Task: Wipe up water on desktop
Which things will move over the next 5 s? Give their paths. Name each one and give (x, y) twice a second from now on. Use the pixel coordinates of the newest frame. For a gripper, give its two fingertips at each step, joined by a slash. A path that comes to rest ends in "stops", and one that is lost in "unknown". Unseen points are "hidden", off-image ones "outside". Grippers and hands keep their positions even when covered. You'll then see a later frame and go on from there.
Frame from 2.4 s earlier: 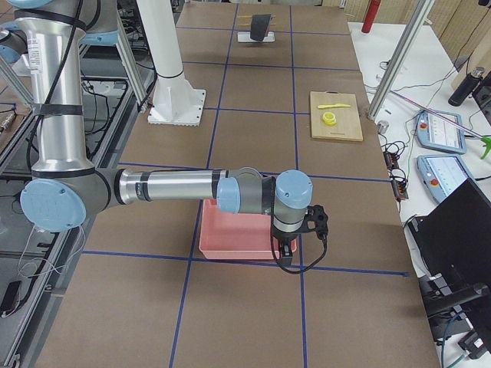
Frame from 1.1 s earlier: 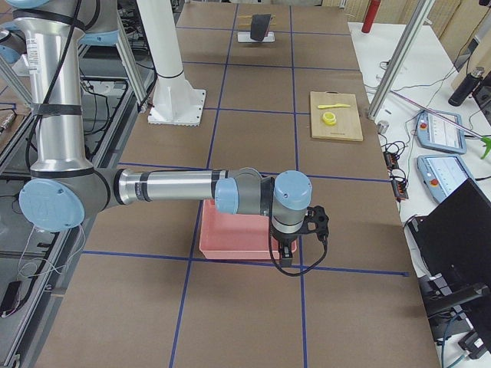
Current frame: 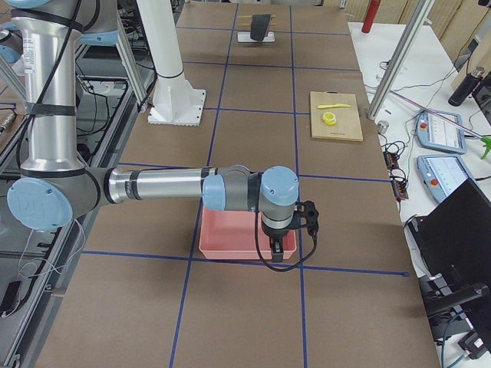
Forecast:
robot's left gripper: outside/(257, 4) outside/(257, 3) outside/(258, 3) outside/(261, 5) (262, 7)/(263, 12) (262, 11)/(263, 16) (261, 14)/(262, 19) (261, 16)/(262, 20) (261, 19)/(261, 21) stops
robot's right gripper: (273, 229)/(276, 257) (268, 230)/(270, 258) (267, 226)/(269, 253) (266, 217)/(269, 245) (266, 209)/(270, 236) (264, 207)/(269, 233) (264, 207)/(268, 233) (264, 207)/(268, 233) (264, 208)/(268, 234) (264, 207)/(269, 233) (265, 204)/(270, 230)

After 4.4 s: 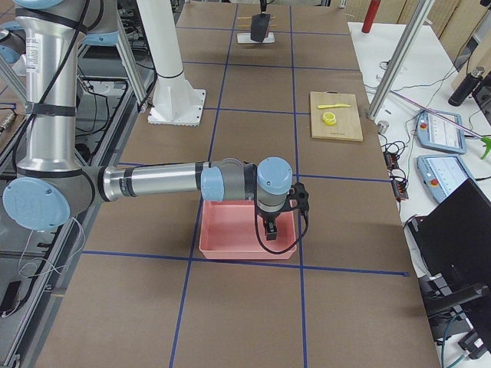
dark grey cloth: (260, 27) (260, 26) (263, 28) (269, 31) (275, 35) (270, 56) (266, 77) (264, 90) stops
robot's left gripper: (260, 20)/(261, 21) (260, 20)/(260, 20) (261, 19)/(261, 19) (267, 17)/(267, 17) (277, 28)/(277, 28) (275, 51)/(276, 51) (270, 72)/(270, 72) (268, 81)/(268, 81) (268, 82)/(268, 82) (268, 81)/(268, 81) (265, 80)/(265, 80)
robot's right gripper: (264, 207)/(269, 233) (265, 205)/(270, 231) (266, 201)/(271, 226) (272, 187)/(278, 211) (280, 153)/(285, 174) (279, 112)/(286, 129) (272, 87)/(280, 103) (264, 78)/(274, 92) (256, 75)/(266, 88) (251, 76)/(260, 87) (250, 77)/(259, 87)

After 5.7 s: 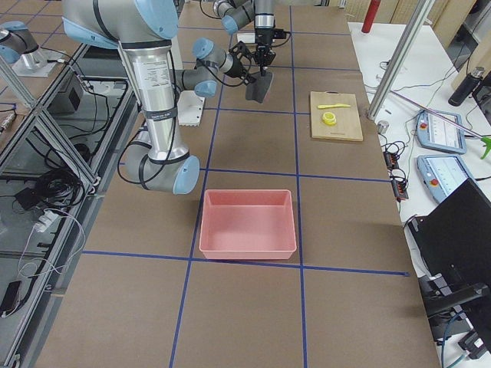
dark grey cloth: (259, 87) (259, 86) (257, 87) (254, 100) (247, 127) (242, 148) (241, 141) (241, 134) (239, 131) (236, 141) (233, 150)
robot's left gripper: (262, 78)/(262, 78) (260, 77)/(263, 78) (261, 68)/(274, 68) (266, 57)/(278, 57) (269, 47)/(280, 48) (272, 39)/(281, 40) (271, 38)/(280, 39) (272, 33)/(279, 35) (273, 20)/(275, 23) (275, 8)/(275, 13) (277, 3)/(276, 8)
robot's right gripper: (254, 81)/(255, 82) (254, 81)/(254, 82) (253, 78)/(253, 79) (255, 96)/(255, 97) (251, 133)/(251, 134) (241, 141)/(241, 141) (239, 120)/(239, 121) (240, 106)/(240, 107) (238, 131)/(238, 131) (236, 159)/(236, 159) (233, 142)/(233, 142)

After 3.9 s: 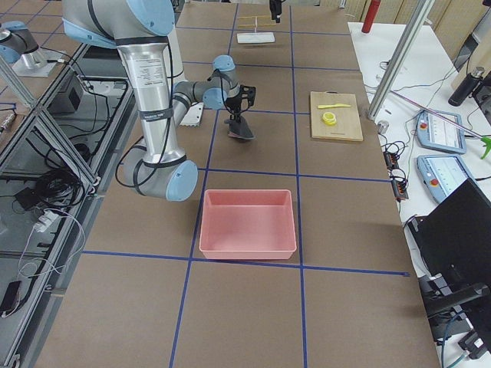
dark grey cloth: (240, 129) (237, 138) (234, 148) (232, 134) (230, 112) (236, 131) (242, 150) (247, 170) (249, 199) (250, 220) (251, 233)
robot's left gripper: (272, 23)/(276, 26) (274, 11)/(274, 15) (276, 4)/(276, 9) (277, 2)/(275, 8) (274, 2)/(273, 8) (275, 1)/(273, 7) (275, 0)/(274, 6) outside/(274, 5) outside/(272, 5) (269, 1)/(267, 7) (268, 1)/(266, 7)
robot's right gripper: (239, 121)/(239, 122) (236, 155)/(236, 155) (235, 149)/(235, 150) (230, 121)/(230, 121) (230, 105)/(230, 106) (233, 118)/(233, 118) (239, 141)/(239, 142) (247, 160)/(247, 161) (251, 191)/(251, 192) (250, 210)/(250, 211) (251, 212)/(253, 224)

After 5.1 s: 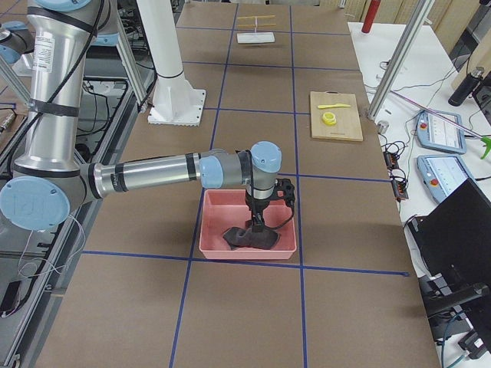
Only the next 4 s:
robot's left gripper: (267, 1)/(266, 7) (264, 1)/(262, 7) outside/(261, 3) outside/(259, 2) outside stops
robot's right gripper: (252, 212)/(255, 229) (253, 212)/(257, 236) (255, 216)/(258, 240) stops

